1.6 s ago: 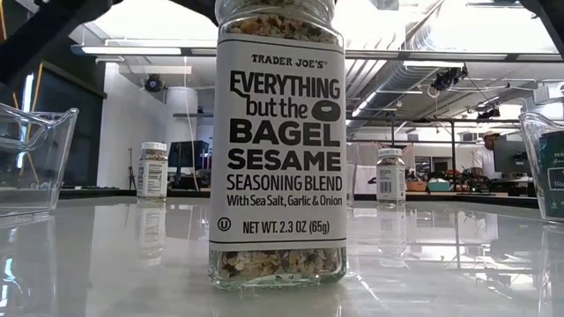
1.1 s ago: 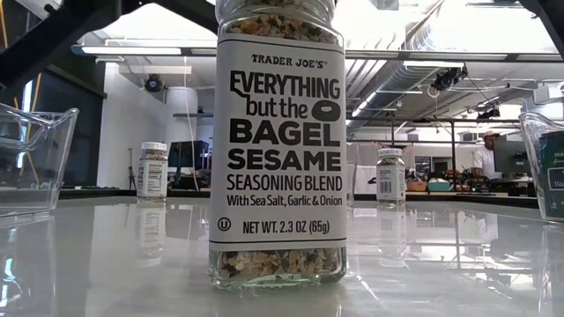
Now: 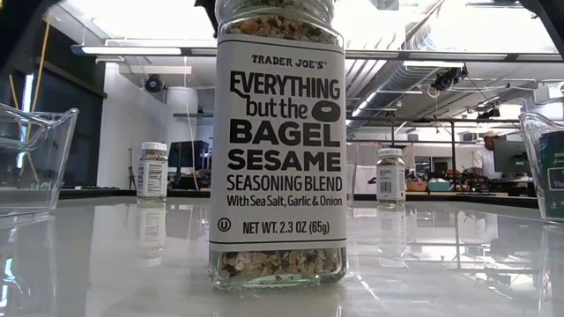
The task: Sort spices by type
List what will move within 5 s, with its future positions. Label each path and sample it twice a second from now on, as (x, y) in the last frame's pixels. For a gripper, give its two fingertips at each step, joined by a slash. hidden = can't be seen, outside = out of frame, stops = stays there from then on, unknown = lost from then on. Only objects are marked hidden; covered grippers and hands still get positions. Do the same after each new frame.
robot's left gripper: (251, 100)/(260, 92) (213, 91)/(224, 75) (149, 97)/(164, 87) (149, 131)/(161, 127) (179, 117)/(197, 108) (209, 110)/(224, 107) (221, 100)/(221, 100) (213, 93)/(213, 93) (210, 95)/(210, 95) stops
robot's right gripper: outside/(292, 1) (313, 4)/(314, 29) (282, 36)/(287, 60) (261, 14)/(265, 46) (335, 93)/(343, 100) (325, 128)/(326, 129) (277, 135)/(277, 135) (274, 152)/(274, 152) (286, 157)/(286, 157) (283, 139)/(283, 139) (310, 141)/(310, 141)

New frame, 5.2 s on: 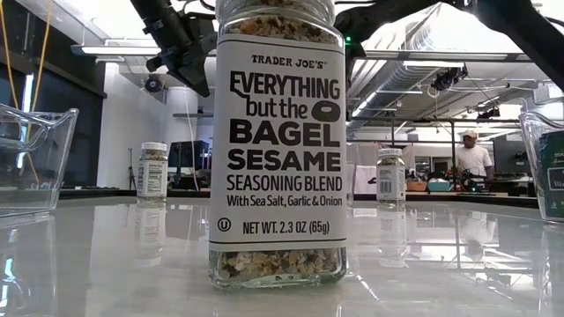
robot's left gripper: (206, 97)/(206, 97) (204, 99)/(204, 99) (204, 100)/(204, 100) (205, 100)/(205, 100) (205, 100)/(205, 100) (205, 100)/(205, 100) (205, 100)/(205, 100) (201, 103)/(201, 103) (200, 104)/(200, 104) (201, 105)/(201, 105) (166, 115)/(169, 115)
robot's right gripper: (314, 150)/(314, 150) (321, 153)/(321, 153) (324, 154)/(324, 154) (318, 149)/(318, 149) (319, 152)/(319, 152) (321, 155)/(321, 155) (322, 153)/(322, 153) (330, 127)/(330, 127) (392, 127)/(392, 127) (378, 132)/(386, 137) (363, 123)/(373, 131)

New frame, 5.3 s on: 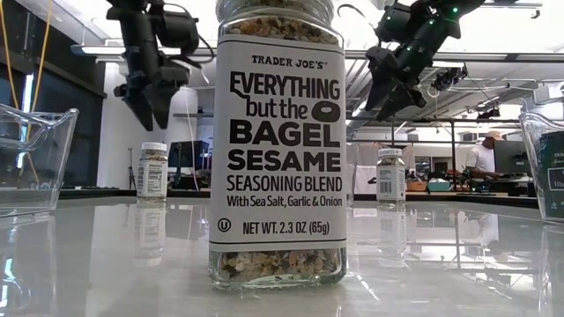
white-labelled bagel seasoning jar: (152, 173) (152, 173) (163, 146) (174, 119) (126, 59) (59, 42) (31, 65) (35, 75) hidden hidden hidden
clear plastic bin: (29, 163) (29, 163) (29, 163) (29, 163) (29, 163) (29, 163) (31, 163) (39, 163) (48, 162) stops
robot's left gripper: (150, 129)/(161, 127) (147, 152)/(163, 150) (145, 164)/(159, 162) (154, 155)/(161, 152) (145, 48)/(150, 31) (24, 35)/(7, 15) (41, 52)/(13, 37) (67, 68)/(48, 54) outside outside outside
robot's right gripper: (362, 121)/(372, 131) (362, 121)/(372, 131) (361, 121)/(372, 131) (361, 121)/(372, 130) (354, 115)/(364, 126) (339, 86)/(347, 105) (320, 66)/(331, 88) stops

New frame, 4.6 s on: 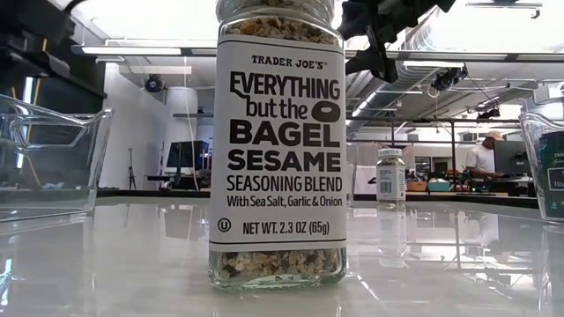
white-labelled bagel seasoning jar: (279, 141) (279, 141) (279, 141) (279, 141) (279, 141) (279, 141) (279, 141) (265, 141) (232, 153) (198, 165) (191, 168)
robot's left gripper: outside outside (11, 71)/outside (95, 65)/(48, 44) (147, 43)/(143, 19) outside outside outside outside outside outside
robot's right gripper: (320, 65)/(330, 87) (320, 65)/(330, 87) (321, 63)/(330, 85) outside/(347, 20) outside/(339, 8) outside outside (282, 20)/(282, 20) (228, 100)/(228, 100) (201, 127)/(201, 127) (179, 103)/(179, 103)

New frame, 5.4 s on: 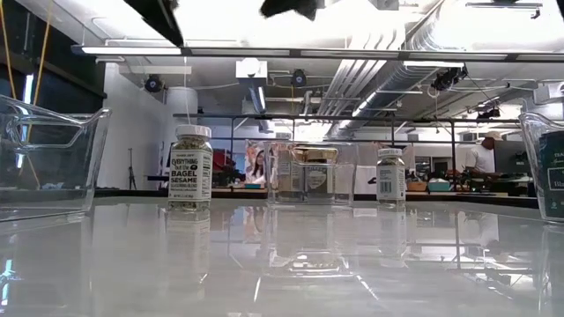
white-labelled bagel seasoning jar: (190, 168) (190, 168) (190, 168) (181, 147) (103, 47) (12, 59) (12, 108) (17, 121) (18, 121) (15, 137) (11, 153)
robot's left gripper: (176, 41)/(165, 28) (204, 117)/(185, 109) (207, 150)/(190, 149) (199, 165)/(188, 164) (135, 51)/(120, 36) outside (29, 110)/outside (34, 118)/outside (33, 120)/outside (38, 121)/(5, 117) (18, 144)/outside
robot's right gripper: (252, 37)/(252, 37) outside outside outside outside outside outside outside outside outside outside

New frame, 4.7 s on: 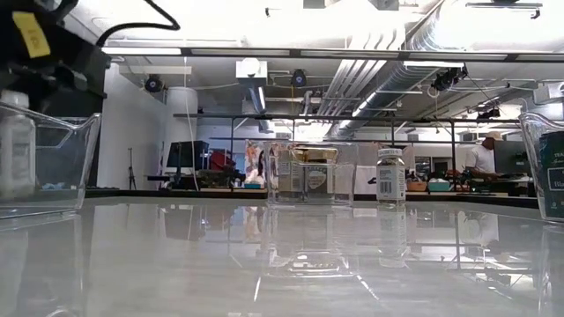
robot's left gripper: (20, 137)/outside (21, 137)/outside (37, 76)/outside outside outside outside outside outside outside outside (224, 5)/(224, 5)
robot's right gripper: outside outside outside outside outside outside outside outside (339, 91)/(339, 91) (385, 142)/(385, 142) (380, 148)/(380, 148)

